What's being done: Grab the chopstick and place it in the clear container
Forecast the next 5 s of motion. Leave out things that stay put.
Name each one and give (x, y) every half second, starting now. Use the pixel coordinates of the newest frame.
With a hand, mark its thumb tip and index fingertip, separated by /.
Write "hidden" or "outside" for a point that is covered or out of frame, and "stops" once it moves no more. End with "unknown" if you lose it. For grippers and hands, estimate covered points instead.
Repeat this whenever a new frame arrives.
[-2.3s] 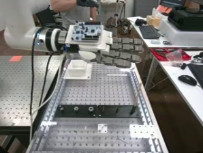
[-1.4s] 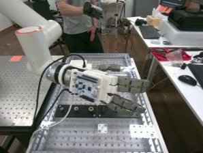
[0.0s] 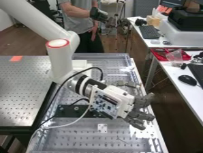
five-fingered robot hand: (139, 86)/(153, 94) (138, 85)/(151, 92) (138, 84)/(148, 90) (137, 83)/(146, 87) (138, 83)/(146, 87) (139, 84)/(145, 87) (140, 84)/(145, 87) (140, 85)/(145, 87) (139, 85)/(143, 87) (140, 83)/(145, 85) (146, 78)/(152, 79)
human hand, in black glove on the left: (105, 15)/(108, 18) (105, 14)/(108, 17) (104, 14)/(108, 17) (104, 14)/(108, 16) (105, 14)/(108, 16) (105, 14)/(108, 16) (105, 14)/(108, 16) (105, 14)/(108, 16) (105, 14)/(108, 16) (106, 12)/(109, 14) (107, 7)/(110, 9)

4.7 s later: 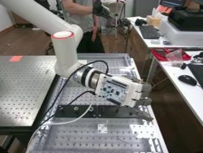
wooden chopstick: hidden hidden (152, 80) (140, 60) (126, 48) (116, 43) (113, 47) (115, 48) (114, 53) (115, 57) (116, 61)
five-fingered robot hand: (142, 82)/(147, 84) (148, 75)/(155, 75) (154, 59)/(161, 57) (140, 38)/(146, 36) (129, 30)/(134, 28) (121, 31)/(126, 30) (119, 38)/(123, 38) (121, 37)/(125, 38) (120, 42)/(124, 43) (120, 46)/(124, 46) (120, 51)/(125, 51)
human hand, in black glove on the left: (107, 10)/(110, 13) (108, 5)/(111, 7) outside outside outside outside outside outside (102, 1)/(105, 3) (103, 2)/(105, 4) (103, 3)/(105, 6)

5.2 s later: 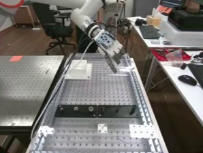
wooden chopstick: (117, 63) (118, 63) (118, 64) (119, 68) stops
five-fingered robot hand: (121, 52)/(125, 53) (122, 52)/(127, 53) (121, 52)/(127, 53) (119, 53)/(126, 56) (121, 47)/(129, 51) (123, 38)/(132, 42) (122, 33)/(131, 38) (122, 28)/(134, 36) (125, 25)/(142, 32) (130, 24)/(152, 29) (135, 25)/(162, 33)

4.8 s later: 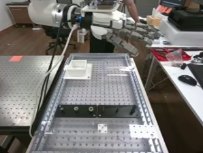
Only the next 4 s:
five-fingered robot hand: (135, 25)/(161, 32) (136, 25)/(162, 34) (137, 25)/(163, 34) (138, 25)/(163, 33) (139, 24)/(164, 33) (139, 24)/(164, 33) (139, 24)/(164, 33) (140, 24)/(164, 33) (138, 25)/(164, 34)

